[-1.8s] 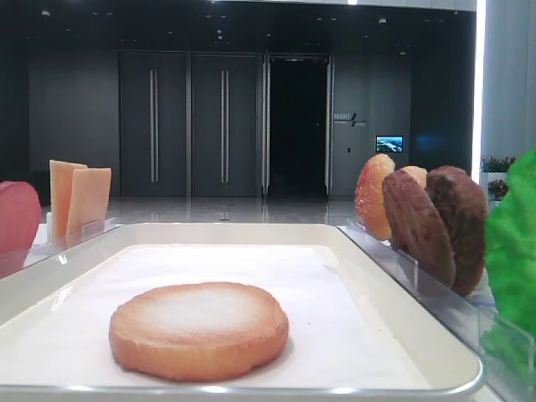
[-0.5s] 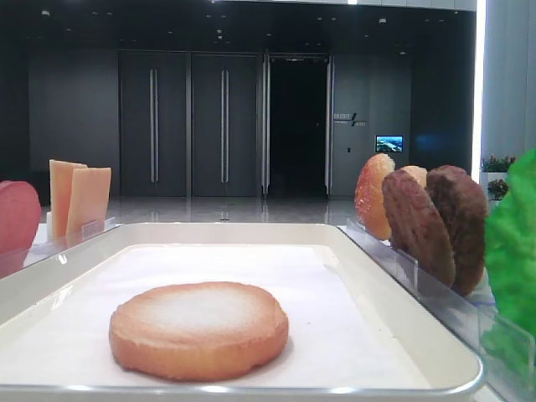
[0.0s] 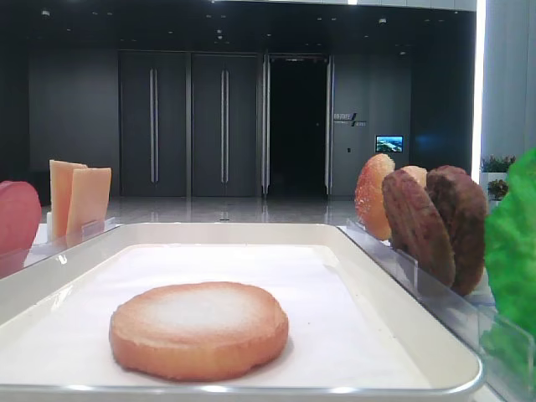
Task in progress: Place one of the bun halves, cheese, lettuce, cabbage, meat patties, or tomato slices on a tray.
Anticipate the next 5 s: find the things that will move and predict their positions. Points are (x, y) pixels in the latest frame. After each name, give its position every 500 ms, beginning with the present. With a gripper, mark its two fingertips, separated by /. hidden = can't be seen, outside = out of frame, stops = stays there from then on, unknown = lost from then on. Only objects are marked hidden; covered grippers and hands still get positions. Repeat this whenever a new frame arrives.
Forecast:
green lettuce leaf: (526, 245) (526, 245) (526, 245) (526, 245) (527, 242) (522, 212) (438, 72) (198, 67) (76, 58) (40, 91) (65, 152)
black robot gripper: outside outside (533, 45)/(534, 45) (526, 107)/(534, 107) outside outside outside outside (13, 28)/(30, 35) (64, 28)/(81, 47) (114, 58)/(132, 84)

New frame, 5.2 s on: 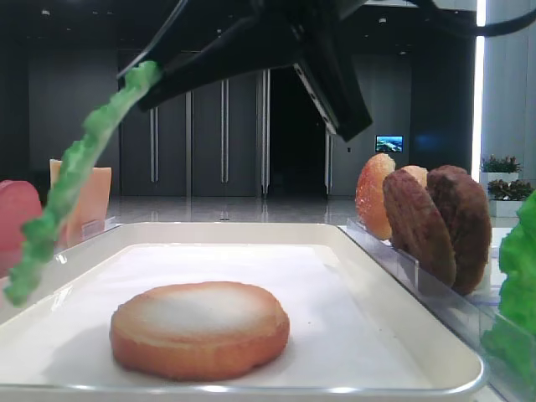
green lettuce leaf: (77, 178) (132, 186) (133, 181) (138, 188) (145, 208) (151, 229) (163, 250) (175, 272) (191, 296) (198, 309) (198, 309)
black robot gripper: (122, 80)/(142, 105) (169, 95)/(189, 121) (175, 90)/(195, 116) (175, 94)/(195, 120) (182, 117)/(203, 141) (190, 140)/(210, 162) (209, 168)/(230, 186) (228, 196)/(251, 211) (238, 157)/(299, 209) (279, 90)/(354, 148) outside

